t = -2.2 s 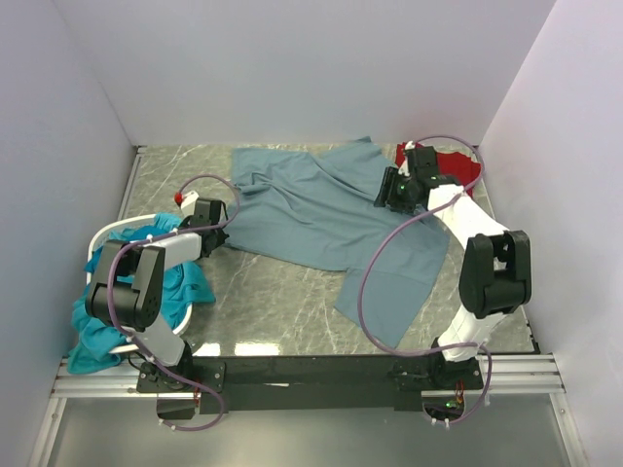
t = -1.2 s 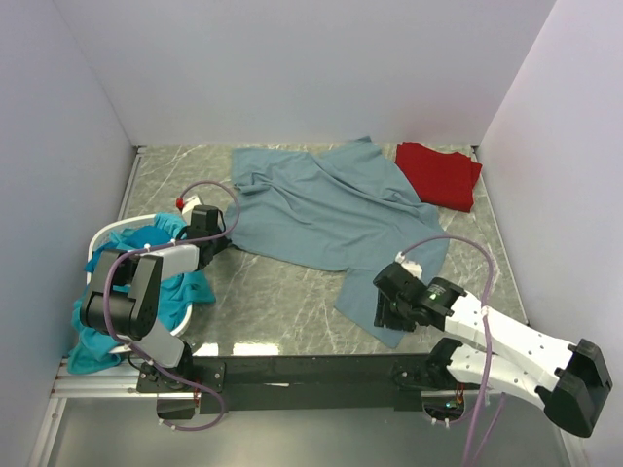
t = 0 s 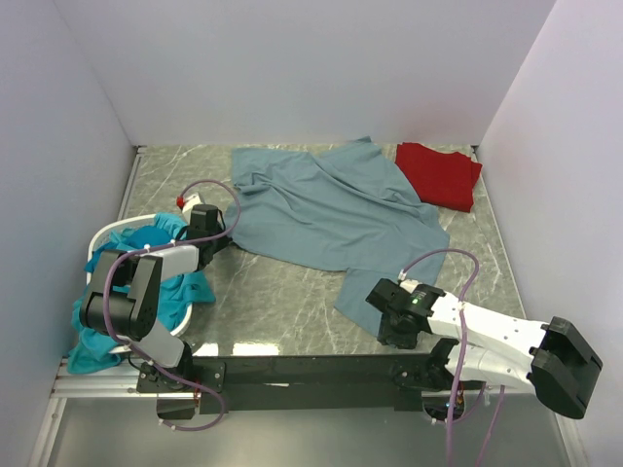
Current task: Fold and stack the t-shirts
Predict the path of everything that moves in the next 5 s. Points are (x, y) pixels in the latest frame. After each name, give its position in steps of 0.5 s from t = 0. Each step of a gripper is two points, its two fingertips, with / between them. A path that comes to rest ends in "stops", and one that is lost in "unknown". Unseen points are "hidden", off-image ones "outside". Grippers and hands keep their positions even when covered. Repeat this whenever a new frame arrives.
grey-blue t-shirt: (346, 223) (344, 224) (340, 227) (333, 230) (330, 227) (323, 219) (324, 213) (324, 207) stops
robot's left gripper: (225, 237)/(225, 237) (223, 234)/(223, 234) (211, 240)/(211, 240) (206, 256)/(206, 256) (214, 256)/(214, 256) (210, 235)/(210, 235) (207, 221)/(207, 221) (208, 211)/(208, 211) (211, 204)/(211, 204) (207, 211)/(232, 196) (231, 219)/(255, 206)
robot's right gripper: (383, 342)/(398, 346) (391, 346)/(391, 346) (392, 345)/(392, 345) (388, 353)/(388, 353) (376, 305)/(376, 305) (376, 247)/(376, 247) (385, 212)/(385, 212) (391, 190)/(391, 190) (392, 183)/(392, 183) (385, 188)/(407, 194) (373, 230)/(393, 235)

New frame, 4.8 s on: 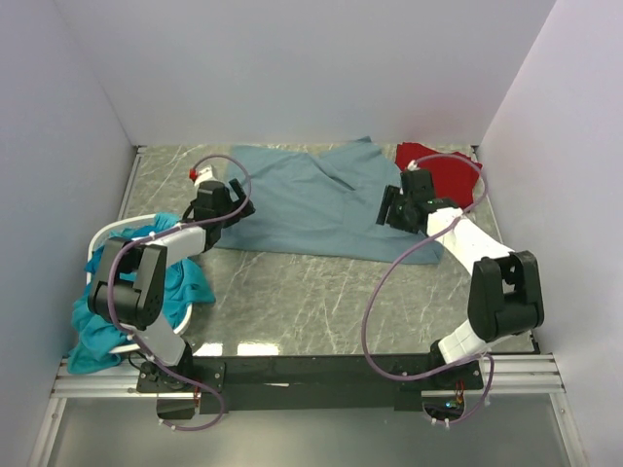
grey-blue t-shirt: (327, 204) (327, 205) (327, 207) (327, 210) (327, 210) (327, 211) (327, 218) (326, 229) (326, 233) stops
robot's left gripper: (227, 216)/(252, 203) (232, 224)/(255, 211) (226, 233)/(249, 219) (216, 245)/(239, 229) (235, 230)/(260, 218) (239, 234)/(263, 222) (233, 245)/(257, 231) (228, 259)/(252, 244) (227, 262)/(252, 248) (236, 252)/(261, 240) (235, 251)/(260, 238)
robot's right gripper: (378, 221)/(399, 226) (370, 239)/(387, 244) (369, 252)/(385, 257) (374, 276)/(391, 282) (370, 240)/(387, 245) (366, 246)/(380, 251) (362, 256)/(376, 262) (365, 277)/(379, 282) (372, 267)/(387, 272) (367, 259)/(382, 264) (368, 268)/(383, 273)

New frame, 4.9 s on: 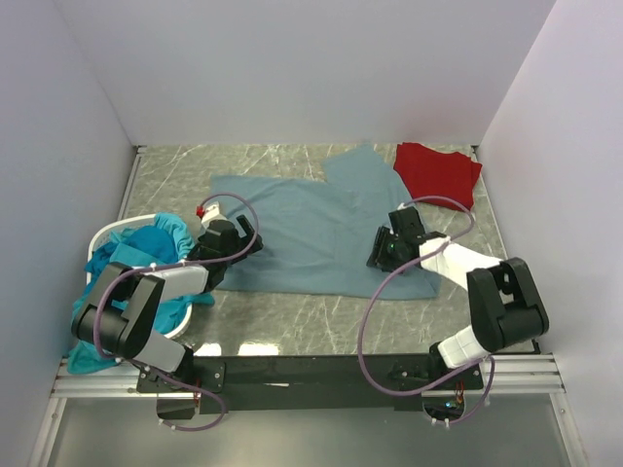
grey-blue t-shirt: (326, 233) (325, 245) (324, 251) stops
robot's left gripper: (235, 250)/(260, 237) (232, 265)/(257, 251) (227, 249)/(253, 236) (212, 211)/(237, 197) (211, 183)/(234, 170) (216, 193)/(233, 184) (223, 189)/(224, 189) stops
robot's right gripper: (368, 264)/(382, 269) (372, 282)/(387, 288) (374, 247)/(390, 252) (361, 174)/(377, 177) (357, 149)/(372, 151) (371, 149)/(386, 153) (374, 187)/(388, 192) (376, 161)/(391, 165) (381, 168)/(397, 172) (385, 178)/(395, 180) (389, 185)/(389, 185)

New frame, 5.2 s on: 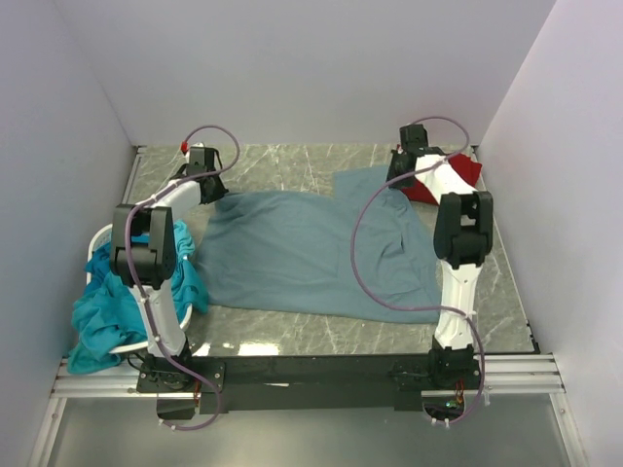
grey-blue t-shirt: (323, 252) (321, 257) (319, 261) (318, 264) (318, 264) (318, 264) (319, 262) (320, 255) (322, 247) (321, 234) (320, 241)
robot's left gripper: (220, 194)/(220, 194) (211, 204)/(211, 204) (203, 210)/(203, 210) (203, 211)/(203, 211) (203, 209)/(203, 209) (203, 209)/(203, 209) (203, 209)/(203, 209) (204, 207)/(204, 207) (209, 185)/(209, 185) (211, 170)/(211, 170) (210, 184)/(210, 184)
robot's right gripper: (391, 185)/(391, 185) (395, 195)/(395, 195) (387, 234)/(387, 234) (387, 234)/(404, 238) (394, 229)/(407, 233) (398, 227)/(411, 232) (401, 227)/(402, 227) (402, 208)/(402, 208) (396, 139)/(396, 139) (391, 120)/(391, 120) (392, 155)/(392, 155)

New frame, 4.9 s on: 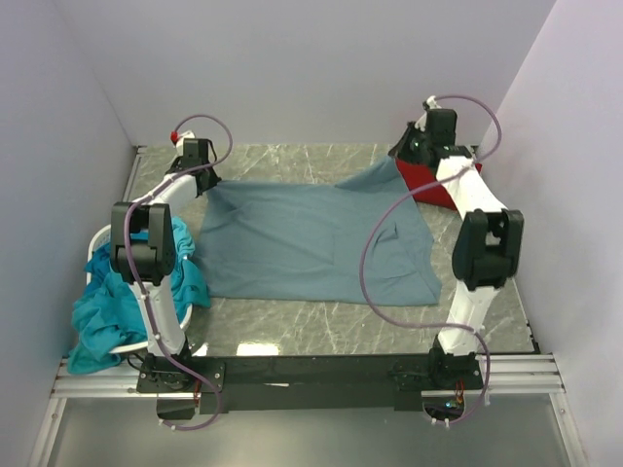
grey-blue t-shirt: (320, 240) (317, 249) (317, 253) (317, 256) stops
robot's left gripper: (210, 180)/(210, 180) (205, 201)/(205, 201) (204, 213)/(204, 213) (201, 223)/(201, 223) (187, 238)/(214, 221) (212, 227)/(240, 216) (218, 225)/(246, 216) stops
robot's right gripper: (391, 151)/(391, 151) (398, 182)/(398, 182) (408, 205)/(408, 205) (410, 230)/(410, 230) (398, 245)/(411, 248) (379, 231)/(393, 234) (369, 217)/(382, 221) (369, 223)/(381, 226) (369, 228)/(376, 230) (369, 233)/(371, 233) (365, 237)/(365, 237)

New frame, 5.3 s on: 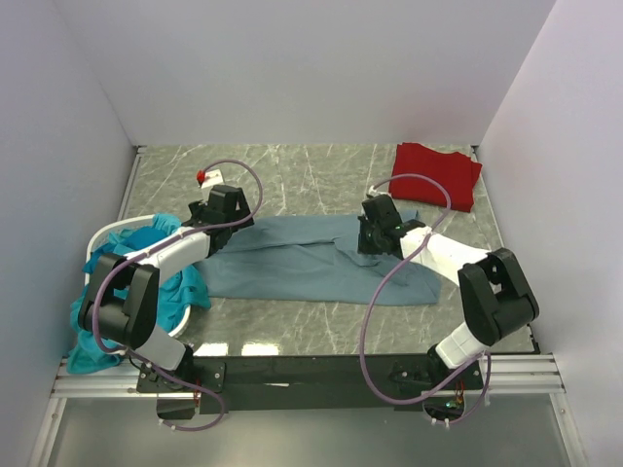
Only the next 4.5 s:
robot's right gripper: (362, 248)/(362, 248) (353, 260)/(355, 260) (371, 243)/(391, 247) (399, 246)/(417, 252) (413, 251)/(414, 251) (418, 252)/(420, 253) (407, 246)/(415, 250) (406, 241)/(413, 244) (407, 243)/(407, 243) (417, 247)/(417, 247)

